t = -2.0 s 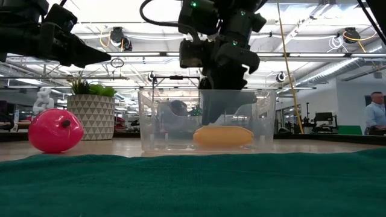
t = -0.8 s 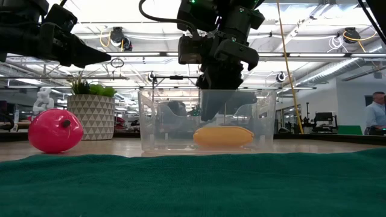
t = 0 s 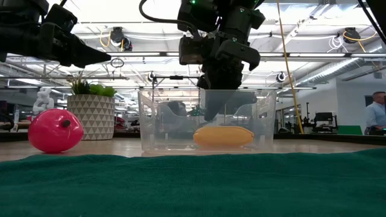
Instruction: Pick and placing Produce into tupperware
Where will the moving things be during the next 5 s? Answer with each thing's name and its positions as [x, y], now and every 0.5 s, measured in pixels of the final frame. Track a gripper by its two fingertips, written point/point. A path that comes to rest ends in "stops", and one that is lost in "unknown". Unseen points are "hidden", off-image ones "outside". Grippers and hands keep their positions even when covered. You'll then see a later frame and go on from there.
robot's right gripper: [207, 120]/[207, 120] [213, 113]/[213, 113] [211, 69]/[211, 69] [212, 51]/[212, 51] [219, 27]/[219, 28] outside outside outside outside outside [274, 2]/[274, 2]

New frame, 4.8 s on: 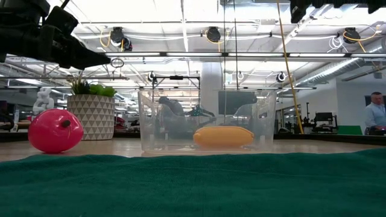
robot's left gripper: [110, 62]/[110, 62] [111, 63]/[111, 63] [110, 66]/[110, 66] [110, 65]/[110, 65] [110, 65]/[110, 65] [110, 65]/[110, 65] [109, 65]/[109, 65] [109, 59]/[109, 59] [110, 44]/[110, 44] [101, 13]/[101, 13] [112, 1]/[112, 1]
robot's right gripper: outside [274, 12]/[274, 12] [282, 6]/[282, 6] [290, 13]/[290, 13] [291, 24]/[291, 24] [291, 26]/[291, 26] [291, 25]/[291, 25] [291, 25]/[291, 25] [291, 25]/[291, 25] [291, 25]/[291, 25] [290, 28]/[290, 28]

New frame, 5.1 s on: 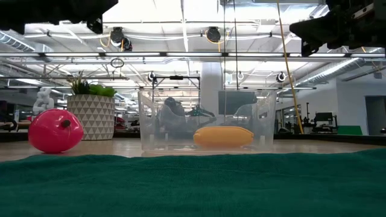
robot's left gripper: outside outside outside outside outside outside [125, 12]/[125, 12] [105, 21]/[105, 21] [95, 49]/[94, 49] [81, 56]/[80, 55] [83, 57]/[80, 55]
robot's right gripper: [290, 28]/[290, 28] [290, 25]/[290, 25] [290, 25]/[290, 25] [289, 26]/[289, 26] [289, 26]/[289, 26] [289, 28]/[289, 28] [288, 30]/[288, 30] [287, 31]/[287, 31] [286, 33]/[286, 33] stops

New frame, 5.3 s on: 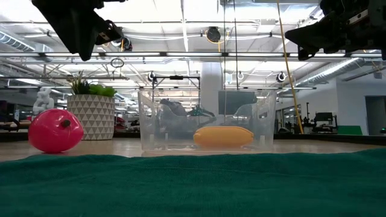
robot's left gripper: [87, 60]/[76, 53] [92, 62]/[69, 49] [98, 65]/[66, 48] [97, 81]/[63, 69] [93, 99]/[55, 90] [79, 114]/[38, 108] [88, 118]/[46, 111] [90, 119]/[50, 112] [81, 139]/[37, 136] [83, 139]/[40, 137] [76, 139]/[44, 137]

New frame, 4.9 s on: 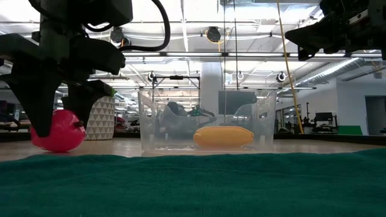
pink toy pomegranate: [59, 131] [63, 117] [68, 104] [74, 90] [89, 71] [112, 47] [118, 21] [129, 16] [143, 14] [154, 11] [166, 3]
robot's left gripper: [77, 138]/[47, 137] [72, 137]/[34, 135] [85, 117]/[49, 111] [94, 101]/[59, 92] [107, 84]/[75, 73] [128, 58]/[100, 44] [134, 32]/[110, 16] [142, 27]/[125, 11] [154, 23]/[140, 9] [163, 21]/[152, 7] [175, 10]/outside

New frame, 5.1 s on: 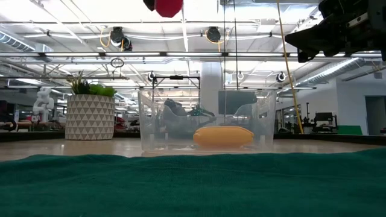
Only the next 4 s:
pink toy pomegranate: [168, 2] [182, 14] [196, 27] [202, 45] [194, 57] [188, 72] [187, 92] [185, 95] [182, 97]
robot's left gripper: [177, 10]/outside [188, 13]/outside [204, 26]/[198, 13] [211, 53]/[206, 42] [198, 65]/[194, 54] [194, 82]/[190, 71] [195, 96]/[189, 87] [194, 99]/[188, 94] [188, 101]/[184, 96]

